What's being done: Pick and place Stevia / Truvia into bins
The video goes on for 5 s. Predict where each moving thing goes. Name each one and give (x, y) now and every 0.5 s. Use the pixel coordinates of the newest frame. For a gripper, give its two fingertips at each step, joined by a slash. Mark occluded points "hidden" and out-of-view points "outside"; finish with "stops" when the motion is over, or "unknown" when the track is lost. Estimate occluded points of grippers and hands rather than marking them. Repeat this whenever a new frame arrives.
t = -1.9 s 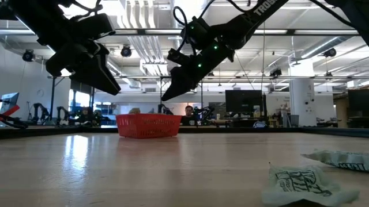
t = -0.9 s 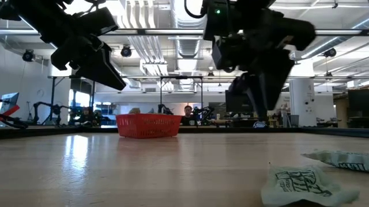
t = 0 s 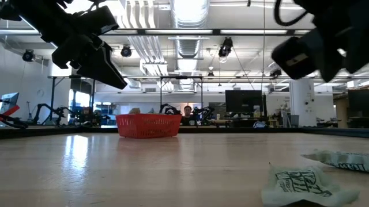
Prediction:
white and green sweetener packet: (306, 186) (306, 186) (306, 186) (306, 186) (306, 186) (306, 186) (283, 177) (221, 162) (192, 152) stops
robot's left gripper: (125, 84)/(124, 85) (146, 73)/(139, 70) (215, 108)/(202, 109) (242, 111)/(229, 113) (303, 101)/(296, 102) (289, 143)/(279, 150) (272, 179)/(261, 185) (205, 165)/(195, 171) (167, 143)/(160, 149) (197, 128)/(189, 131) (207, 148)/(197, 154)
robot's right gripper: (344, 72)/(326, 78) outside outside outside outside outside outside outside outside outside outside

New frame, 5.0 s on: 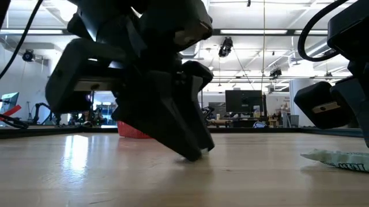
white and green sweetener packet: (193, 152) (193, 151) (195, 148) (176, 126) (158, 103) (139, 80) (143, 95) (147, 111) stops
robot's left gripper: (207, 148)/(197, 154) (204, 146)/(198, 154) (193, 153)/(193, 154) (193, 128)/(193, 128) (180, 82)/(180, 82) (143, 77)/(143, 77) (142, 84)/(142, 84) (144, 85)/(145, 88) (149, 71)/(151, 74) (155, 40)/(156, 40) (155, 39)/(155, 39)
robot's right gripper: outside outside outside outside outside outside outside/(362, 148) outside/(362, 148) outside/(362, 147) outside/(356, 136) outside/(366, 148)

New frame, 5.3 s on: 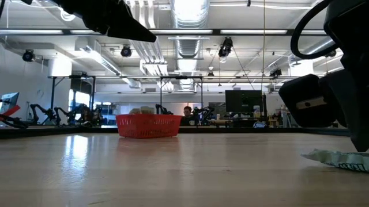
white and green sweetener packet: (342, 160) (342, 160) (342, 160) (342, 160) (341, 160) (339, 160) (335, 159) (335, 147) (271, 117) (183, 81) (162, 81)
robot's left gripper: (155, 39)/(155, 39) (155, 40)/(155, 40) (154, 41)/(155, 41) (154, 41)/(155, 41) (154, 41)/(155, 41) (154, 41)/(155, 41) (154, 41)/(155, 41) (154, 41)/(155, 41) (154, 41)/(155, 41) (141, 41)/(142, 44) (124, 24)/(125, 26)
robot's right gripper: outside/(363, 145) outside/(338, 117) outside/(335, 121) outside/(321, 131) outside/(317, 151) (368, 157)/(318, 153) (351, 154)/(330, 152) (339, 147)/(335, 146) (266, 97)/(266, 97) (183, 74)/(183, 74) (164, 67)/(164, 67)

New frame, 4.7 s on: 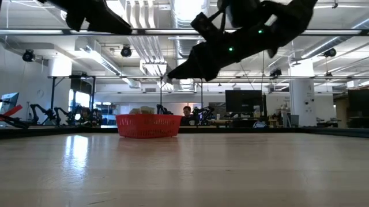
white and green sweetener packet: (168, 76) (156, 86) (149, 92) (148, 96) (145, 103) (142, 109) (141, 112) stops
robot's left gripper: (131, 30)/(133, 33) (124, 23)/(124, 26) (121, 22)/(121, 24) (121, 23)/(121, 26) (122, 21)/(122, 23) (110, 4)/(110, 1) outside (99, 19)/(93, 15) (92, 35)/(87, 32) (93, 37)/(88, 33) (92, 43)/(88, 40)
robot's right gripper: (171, 75)/(171, 75) (162, 68)/(162, 68) (150, 95)/(150, 95) (149, 93)/(150, 94) (153, 86)/(156, 87) (185, 53)/(186, 55) (228, 28)/(227, 31) (255, 31)/(253, 35) (282, 31)/(278, 35) (298, 26)/(291, 31) (287, 46)/(284, 50)

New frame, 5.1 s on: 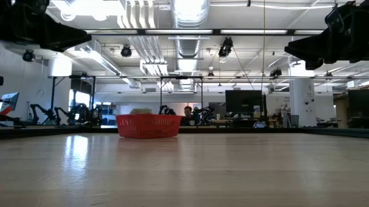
robot's left gripper: (93, 44)/(89, 41) (93, 45)/(88, 42) (96, 45)/(92, 42) (96, 47)/(91, 45) (95, 58)/(89, 56) stops
robot's right gripper: (287, 46)/(284, 50) (287, 52)/(284, 55) (287, 52)/(284, 55) (287, 53)/(285, 55) (286, 56)/(284, 58) stops

